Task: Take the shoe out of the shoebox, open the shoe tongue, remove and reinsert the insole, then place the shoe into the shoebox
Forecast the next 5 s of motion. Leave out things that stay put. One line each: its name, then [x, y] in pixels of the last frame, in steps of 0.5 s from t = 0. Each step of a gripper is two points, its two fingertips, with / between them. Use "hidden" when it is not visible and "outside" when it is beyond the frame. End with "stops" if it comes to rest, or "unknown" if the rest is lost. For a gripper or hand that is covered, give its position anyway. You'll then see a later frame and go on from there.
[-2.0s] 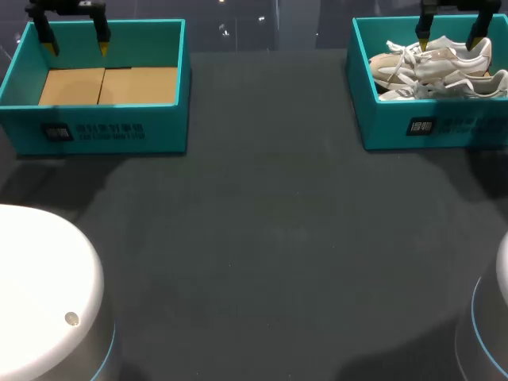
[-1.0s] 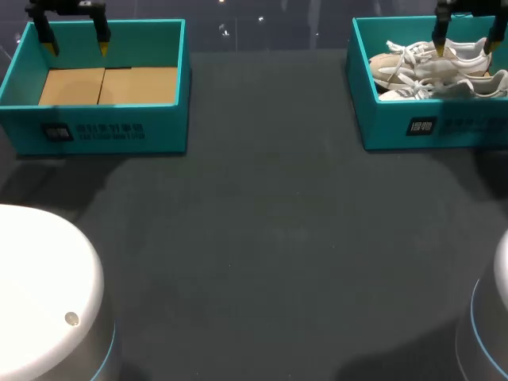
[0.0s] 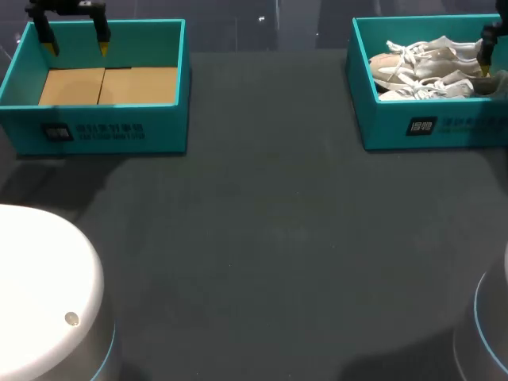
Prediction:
white sneaker: [444, 95] [444, 95] [444, 95] [444, 95] [444, 95] [444, 95] [443, 91] [444, 82] [448, 69] [451, 55] [449, 44]
robot's right gripper: [484, 76]/outside [491, 83]/outside [490, 87]/outside [486, 89]/outside [487, 95]/outside [485, 100]/outside [489, 104]/[506, 103] [498, 101]/[503, 101] outside outside outside

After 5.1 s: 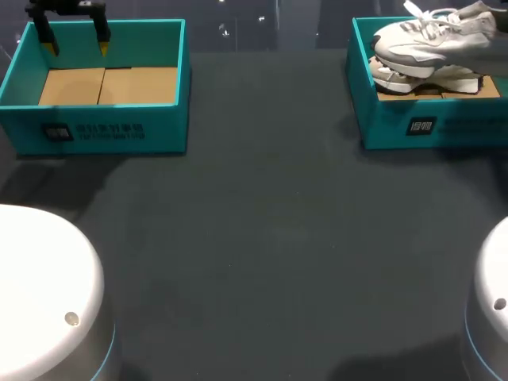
white sneaker: [448, 43] [414, 69] [357, 117] [343, 133] [321, 163] [292, 206] [279, 231] [276, 240] stops
robot's right gripper: outside [491, 64]/[499, 63] [439, 111]/[447, 110] [422, 131]/[430, 129] [407, 160]/[415, 159] [371, 195]/[378, 194] [356, 218]/[362, 217] [353, 232]/[360, 231] [350, 238]/[357, 237] [349, 242]/[355, 242] [339, 241]/[364, 238]

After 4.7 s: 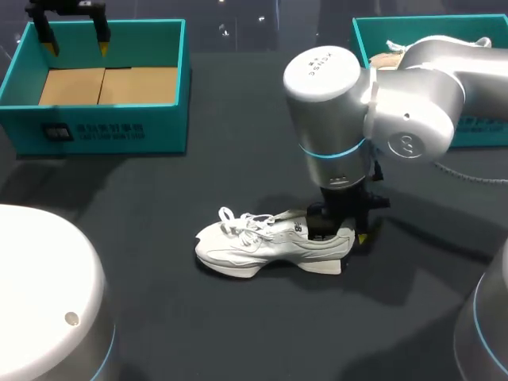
robot's right gripper: [349, 243]/[356, 242] [330, 238]/[369, 234] [335, 207]/[382, 198] [360, 199]/[405, 188] [385, 200]/[417, 181] [404, 211]/[412, 184] [411, 221]/[406, 189] [413, 226]/[408, 193] [418, 233]/[414, 200] [412, 245]/[409, 211] [403, 245]/[399, 209]

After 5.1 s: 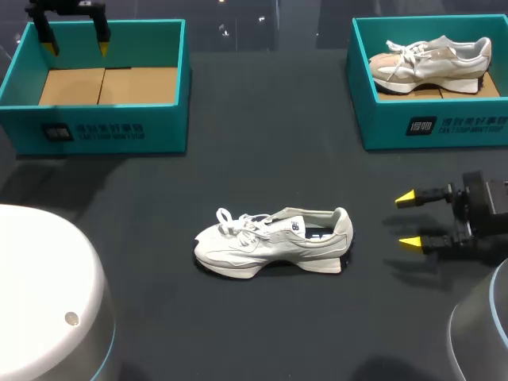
robot's left gripper: [61, 54]/[103, 54] [60, 54]/[103, 54] [60, 54]/[103, 54] [61, 54]/[103, 54] [60, 54]/[103, 54] [60, 54]/[103, 54] [60, 54]/[103, 54] [60, 54]/[103, 54] [60, 54]/[103, 54] [60, 54]/[103, 54] [78, 61]/[122, 59]
robot's right gripper: [400, 245]/[397, 210] [396, 248]/[392, 213] [376, 255]/[375, 220] [359, 259]/[360, 223] [345, 260]/[347, 225] [333, 261]/[335, 225] [320, 263]/[320, 228] [310, 265]/[309, 231] [312, 262]/[310, 230] stops

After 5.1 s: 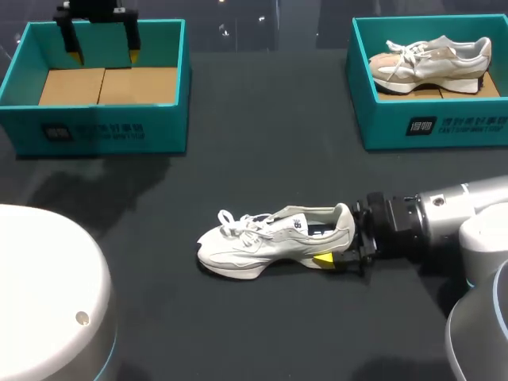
robot's left gripper: [85, 63]/[130, 61] [122, 97]/[168, 96] [138, 107]/[186, 107] [158, 134]/[207, 134] [192, 179]/[242, 179] [209, 185]/[259, 184] [240, 197]/[288, 195] [267, 206]/[308, 206] [283, 217]/[318, 219] [284, 225]/[311, 229] [279, 225]/[296, 230]

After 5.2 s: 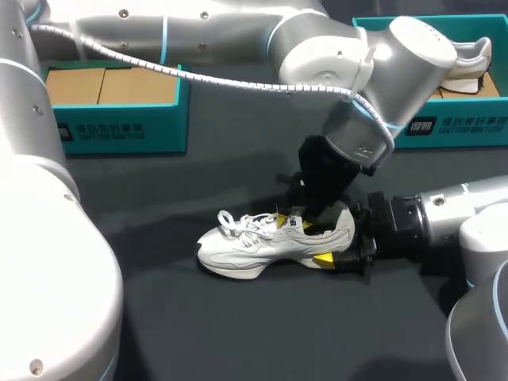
robot's left gripper: [280, 224]/[295, 229] [279, 222]/[281, 222] [246, 217]/[247, 217] [224, 229]/[225, 229] [205, 235]/[223, 236] [200, 225]/[229, 229] [216, 185]/[251, 191] [249, 164]/[259, 168] [258, 164]/[258, 164] [284, 190]/[284, 190] [287, 198]/[287, 198]

